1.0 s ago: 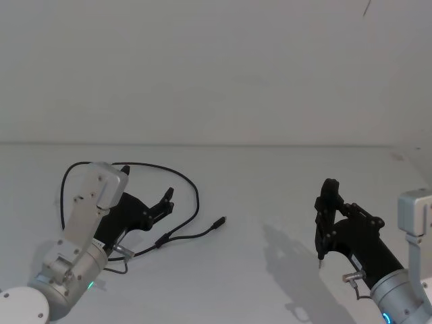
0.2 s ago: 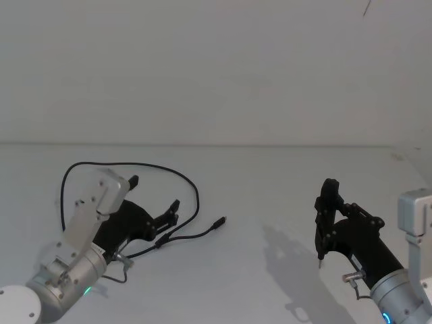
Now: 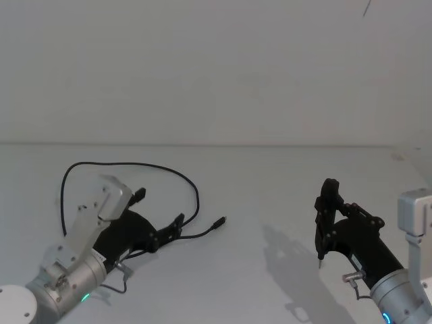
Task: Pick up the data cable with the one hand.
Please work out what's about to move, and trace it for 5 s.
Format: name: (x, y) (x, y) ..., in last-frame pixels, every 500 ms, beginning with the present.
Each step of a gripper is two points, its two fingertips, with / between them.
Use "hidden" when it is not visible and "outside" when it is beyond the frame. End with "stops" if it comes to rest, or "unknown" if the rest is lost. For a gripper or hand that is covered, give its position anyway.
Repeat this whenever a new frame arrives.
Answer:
black data cable: (140, 211) (140, 211) (140, 211) (140, 211) (140, 211) (141, 211) (143, 213) (157, 209) (170, 213) (175, 215) (176, 217)
black test pen: (325, 220) (325, 220) (325, 220) (325, 220) (325, 220) (325, 220) (325, 220) (325, 217) (325, 198) (324, 176) (318, 175)
robot's left gripper: (146, 188)/(183, 215) (157, 225)/(187, 253) (152, 225)/(179, 252) (158, 220)/(181, 248) (169, 234)/(184, 257) (173, 245)/(179, 254) (177, 245)/(178, 247) (197, 236)/(198, 239) (215, 244)/(216, 247) (219, 250)/(220, 253) (221, 251)/(222, 254)
robot's right gripper: (320, 197)/(334, 194) (320, 197)/(334, 194) (320, 197)/(334, 194) (320, 197)/(334, 194) (320, 197)/(334, 194) (320, 197)/(334, 194) (320, 197)/(334, 194) (320, 197)/(334, 194) (321, 184)/(334, 181) (324, 151)/(338, 150) (320, 154)/(334, 152)

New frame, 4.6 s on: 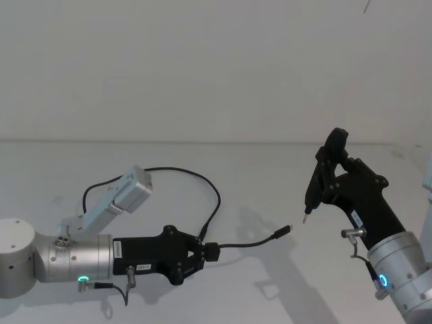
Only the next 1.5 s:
black test pen: (323, 171) (317, 176) (311, 180) (306, 183)
robot's right gripper: (324, 149)/(337, 148) (318, 155)/(332, 154) (311, 156)/(324, 155) (305, 160)/(318, 158)

